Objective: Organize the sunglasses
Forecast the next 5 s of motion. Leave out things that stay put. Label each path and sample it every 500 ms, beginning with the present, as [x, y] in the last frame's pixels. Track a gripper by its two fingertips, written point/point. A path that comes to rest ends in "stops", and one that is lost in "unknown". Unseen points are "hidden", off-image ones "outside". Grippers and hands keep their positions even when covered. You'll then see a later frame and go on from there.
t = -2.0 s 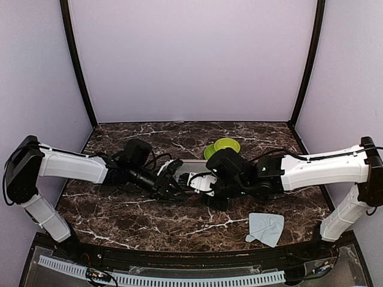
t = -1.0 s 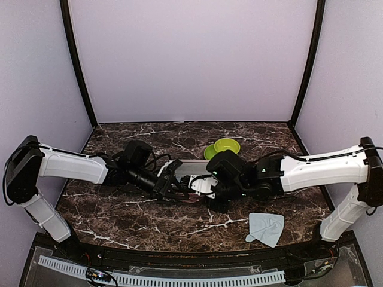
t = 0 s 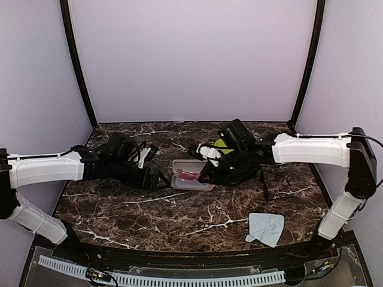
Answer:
robot's left gripper: [154, 184]/[169, 185] [150, 178]/[166, 180] [150, 180]/[166, 182] [151, 180]/[167, 182] [151, 180]/[167, 182] [153, 180]/[168, 182] [153, 180]/[169, 182] [154, 181]/[170, 182] [155, 183]/[170, 184] [163, 184]/[177, 185] [170, 178]/[185, 179]
robot's right gripper: [199, 181]/[202, 175] [194, 177]/[195, 173] [196, 180]/[197, 176] [195, 181]/[196, 178] [194, 181]/[195, 178] [195, 184]/[196, 180] [196, 186]/[198, 179] [194, 184]/[197, 177] [194, 181]/[197, 173] [200, 177]/[205, 169] [208, 181]/[216, 174]

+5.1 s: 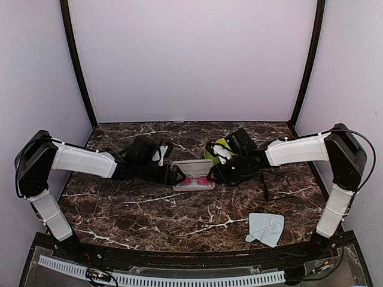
pink sunglasses: [194, 180] [194, 180] [194, 180] [194, 180] [194, 180] [195, 182] [196, 185] [198, 185] stops
pink glasses case: [193, 175] [193, 175] [193, 175] [193, 175] [193, 175] [194, 179] [195, 183] stops
robot's left gripper: [170, 176]/[185, 178] [166, 169]/[182, 173] [166, 148]/[181, 149] [174, 157]/[184, 155] [179, 157]/[188, 156] [182, 165]/[191, 165] [181, 170]/[191, 171] [182, 185]/[192, 189] [178, 188]/[192, 195] [177, 181]/[192, 188] [177, 180]/[193, 187]
robot's right gripper: [208, 179]/[216, 173] [210, 171]/[221, 166] [210, 164]/[221, 161] [206, 152]/[215, 151] [205, 158]/[212, 158] [203, 161]/[210, 160] [204, 166]/[211, 164] [207, 177]/[214, 174] [209, 180]/[216, 178] [207, 185]/[212, 183] [204, 194]/[208, 192]

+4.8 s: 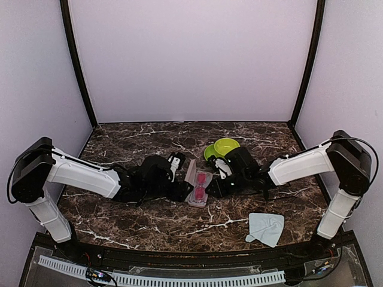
robot's left gripper: [177, 181]/[193, 188] [177, 180]/[193, 187] [177, 179]/[193, 186] [182, 173]/[199, 181] [182, 171]/[199, 179] [184, 171]/[201, 179] [187, 174]/[202, 181] [189, 177]/[202, 184] [192, 178]/[205, 186] [195, 181]/[209, 188] [195, 184]/[209, 192]
robot's right gripper: [206, 191]/[210, 190] [202, 198]/[206, 196] [203, 197]/[208, 195] [209, 185]/[215, 184] [209, 188]/[213, 188] [208, 188]/[211, 188] [207, 187]/[209, 187] stops

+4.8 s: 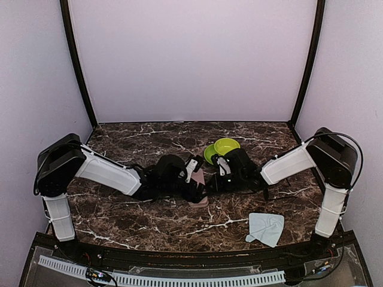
pink glasses case: [197, 188] [195, 190] [195, 190] [196, 190] [197, 189] [197, 188] [192, 183] [177, 178] [175, 178] [176, 178] [178, 176]
robot's left gripper: [196, 184]/[210, 192] [189, 181]/[205, 189] [182, 186]/[202, 194] [184, 193]/[206, 201] [185, 195]/[206, 206] [185, 196]/[202, 206] [174, 193]/[189, 204] [159, 186]/[172, 197] [154, 180]/[169, 194] [153, 177]/[169, 192] [150, 171]/[166, 185]
robot's right gripper: [205, 187]/[207, 187] [205, 190]/[207, 190] [207, 185]/[213, 185] [213, 188]/[219, 189] [214, 188]/[220, 189] [214, 189]/[220, 189] [215, 190]/[221, 190] [215, 189]/[221, 189] [214, 190]/[220, 190] [200, 174]/[205, 174] [205, 172]/[212, 172]

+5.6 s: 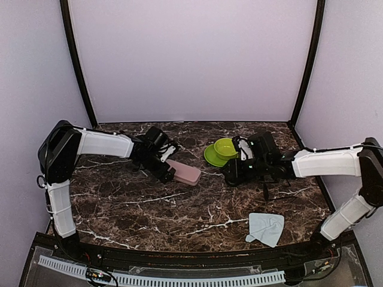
black glasses case: [242, 173] [242, 173] [242, 173] [242, 173] [233, 170] [223, 166] [211, 165] [197, 167] [194, 167] [197, 166] [198, 167]
robot's left gripper: [156, 165]/[172, 178] [159, 161]/[176, 173] [214, 170]/[227, 185] [225, 172]/[239, 186] [232, 176]/[241, 185] [218, 178]/[228, 187] [183, 178]/[194, 180] [180, 183]/[188, 181] [187, 180]/[193, 176] [191, 181]/[195, 176] [191, 181]/[195, 177]
robot's right gripper: [222, 170]/[230, 170] [238, 171]/[251, 170] [254, 158]/[270, 159] [260, 162]/[276, 163] [261, 163]/[276, 164] [258, 163]/[272, 165] [230, 161]/[239, 160] [204, 169]/[209, 172] [200, 169]/[202, 173] stops

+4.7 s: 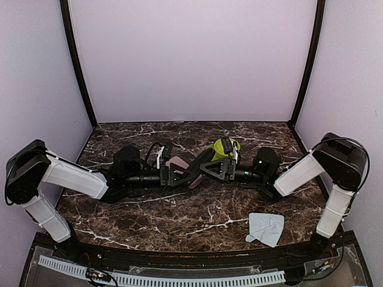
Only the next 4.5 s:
black glasses case: [198, 166] [197, 167] [197, 169] [194, 174] [192, 179] [190, 180] [190, 182] [192, 184] stops
robot's left gripper: [191, 180]/[195, 176] [191, 181]/[195, 177] [191, 183]/[197, 180] [193, 191]/[200, 189] [192, 192]/[201, 190] [191, 191]/[198, 189] [191, 190]/[198, 189] [194, 194]/[199, 194] [196, 196]/[200, 196] [196, 197]/[200, 197]
robot's right gripper: [201, 168]/[200, 171] [200, 169]/[200, 172] [200, 171]/[201, 173] [200, 172]/[200, 173] [199, 176]/[199, 177] [195, 183]/[196, 184] [196, 180]/[199, 183] [196, 181]/[198, 181] stops

